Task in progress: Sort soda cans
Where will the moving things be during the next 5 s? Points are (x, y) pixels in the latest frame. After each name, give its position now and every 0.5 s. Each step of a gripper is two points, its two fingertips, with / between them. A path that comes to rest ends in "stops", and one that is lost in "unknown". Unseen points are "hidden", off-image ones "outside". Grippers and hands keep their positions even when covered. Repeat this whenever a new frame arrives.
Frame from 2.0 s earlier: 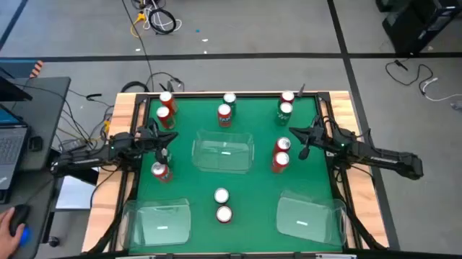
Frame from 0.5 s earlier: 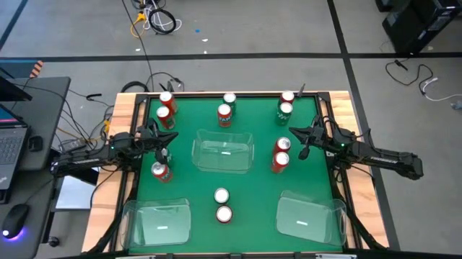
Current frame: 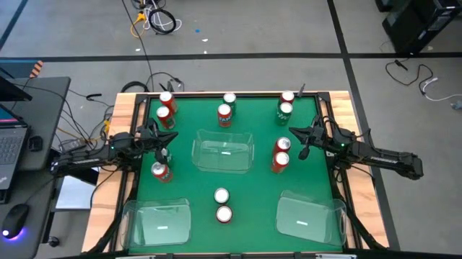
robot's left gripper: (178, 134)/(178, 134) (175, 130)/(175, 130) (176, 131)/(176, 131) (187, 131)/(187, 131) (191, 138)/(191, 138) (187, 136)/(187, 137) (186, 133)/(187, 133) (170, 116)/(170, 116) (167, 104)/(167, 105) (167, 95)/(169, 97) (162, 91)/(170, 98)

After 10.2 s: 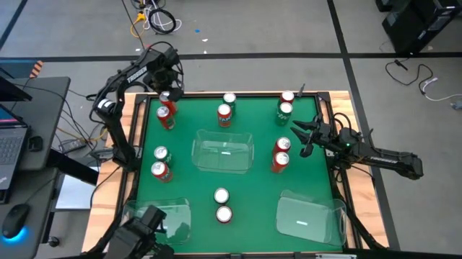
red soda can: (168, 102) (168, 102) (170, 103) (173, 104) (177, 101) (180, 99) (189, 114) (186, 144) hidden hidden hidden
robot's left gripper: (162, 95)/(172, 102) (164, 97)/(171, 102) (163, 95)/(174, 103) (166, 97)/(176, 104) (164, 96)/(173, 104) (178, 89)/(186, 99) (182, 103)/(189, 114) (177, 132)/(182, 145) (166, 170)/(172, 184) (139, 204)/(149, 216) (137, 208)/(148, 220)

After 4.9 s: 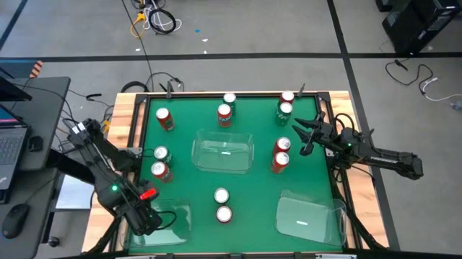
clear plastic bin: (156, 223) (156, 223) (156, 221) (156, 217) (156, 210) (157, 207) (157, 203) stops
robot's left gripper: (138, 208)/(148, 219) (130, 210)/(139, 223) (131, 211)/(140, 224) (130, 204)/(138, 217) (128, 199)/(138, 214) (130, 200)/(136, 213) (124, 193)/(131, 207) (128, 197)/(133, 209) (160, 178)/(160, 178) (162, 166)/(167, 169) (152, 168)/(164, 175)

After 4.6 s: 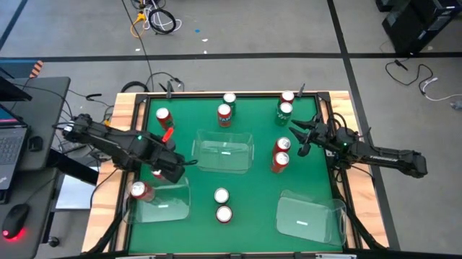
robot's left gripper: (161, 165)/(168, 169) (151, 167)/(162, 175) (150, 164)/(161, 172) (151, 164)/(162, 173) (156, 164)/(164, 170) (161, 172)/(163, 174) (153, 165)/(164, 175) stops

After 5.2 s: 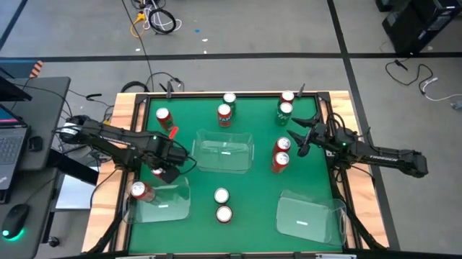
red soda can: (162, 171) (162, 171) (164, 167) (169, 167) (172, 174) (167, 186) (165, 193) hidden hidden hidden hidden
robot's left gripper: (152, 165)/(163, 175) (153, 165)/(164, 175) (156, 161)/(164, 170) (160, 158)/(168, 167) (160, 166)/(166, 176) (156, 176)/(162, 188) (157, 183)/(161, 195) (153, 180)/(156, 193) (150, 180)/(154, 193) (156, 180)/(159, 193) (156, 178)/(160, 192)

